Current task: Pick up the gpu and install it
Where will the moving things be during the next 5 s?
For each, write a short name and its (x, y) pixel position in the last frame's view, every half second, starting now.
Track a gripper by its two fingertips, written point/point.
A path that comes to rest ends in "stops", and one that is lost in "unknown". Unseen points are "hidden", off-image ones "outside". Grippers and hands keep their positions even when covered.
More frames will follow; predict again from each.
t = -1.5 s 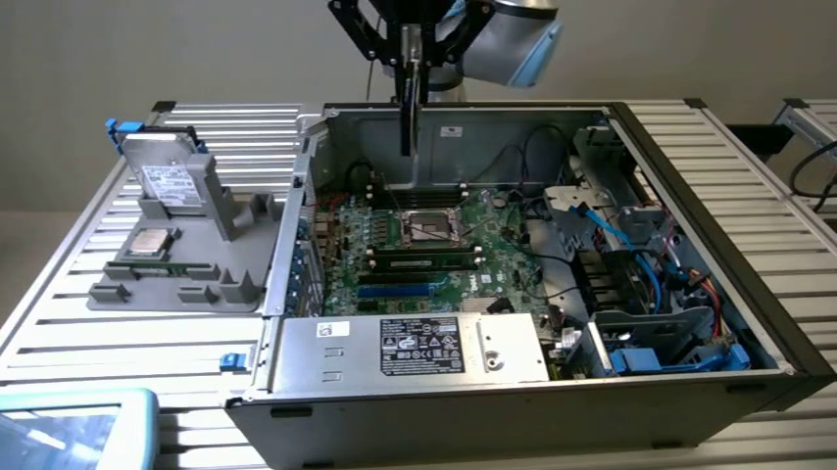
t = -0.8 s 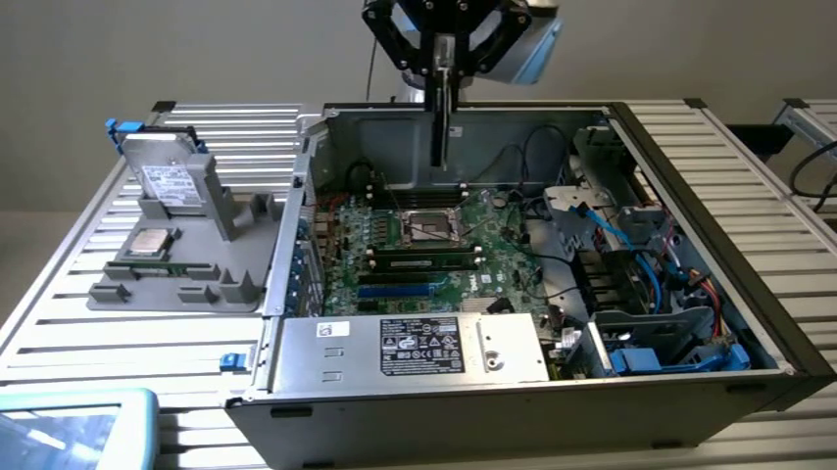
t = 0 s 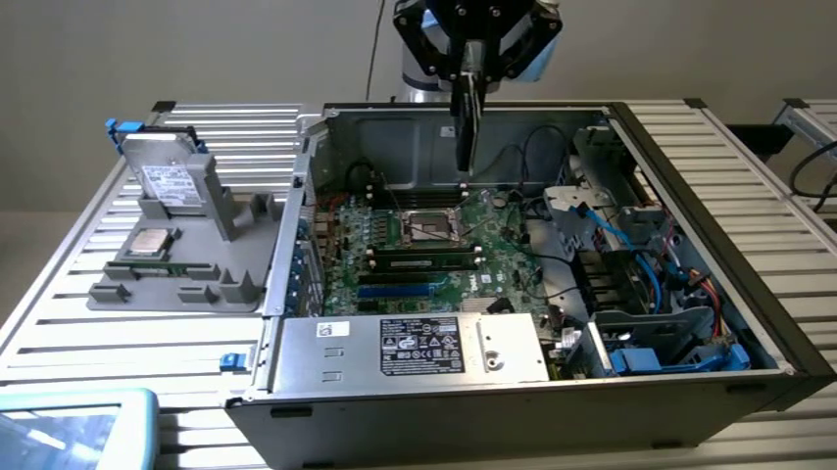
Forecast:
gripper: (473, 111)/(454, 110) (477, 112)/(459, 111) (479, 112)/(460, 111) (479, 112)/(460, 111) (479, 112)/(460, 111) (478, 112)/(459, 111) (476, 112)/(458, 112) (474, 114)/(456, 116) (471, 118)/(455, 120) (469, 121)/(453, 124) (467, 125)/(451, 129)

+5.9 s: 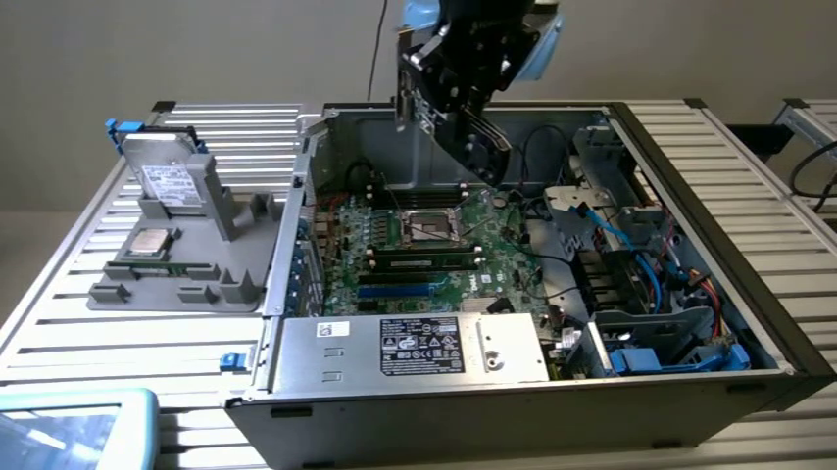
green and black graphics card: (454, 133) (451, 136) (449, 138) (447, 141) (444, 144) (442, 147) (441, 151) (439, 155) (438, 158) stops
gripper: (463, 130)/(449, 136) (461, 133)/(449, 140) (459, 136)/(448, 143) (457, 139)/(447, 147) (455, 142)/(447, 151) (453, 145)/(446, 154) (452, 149)/(446, 158) (450, 152)/(446, 162) (449, 156)/(447, 167) stops

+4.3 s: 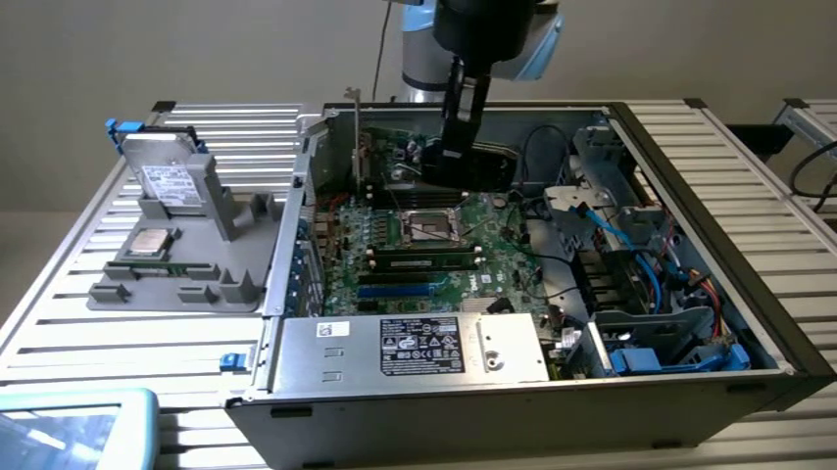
green and black graphics card: (437, 161) (439, 163) (441, 165) (443, 167) (437, 173) (433, 177) (429, 181) (427, 184) (424, 186) (421, 189) (420, 196)
gripper: (448, 158)/(447, 169) (448, 162)/(448, 172) (448, 162)/(448, 173) (456, 163)/(456, 174) (449, 166)/(449, 177) (446, 171)/(447, 181) (443, 176)/(444, 186) (441, 178)/(442, 189) (437, 181)/(439, 191) (435, 184)/(436, 194) (434, 190)/(436, 201)

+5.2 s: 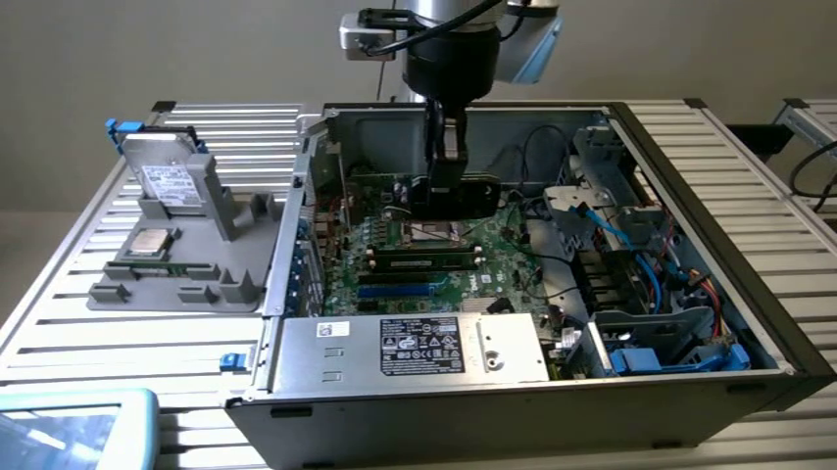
green and black graphics card: (420, 198) (418, 205) (415, 211) (410, 218) (407, 226) (405, 234) (404, 244) (401, 251) (397, 256) (394, 258) (393, 261)
gripper: (434, 193)/(435, 203) (433, 199)/(435, 210) (429, 205)/(430, 216) (424, 212)/(424, 223) (422, 219)/(423, 230) (420, 228)/(421, 240) (419, 238)/(420, 249) (418, 246)/(419, 258) (412, 252)/(413, 263) stops

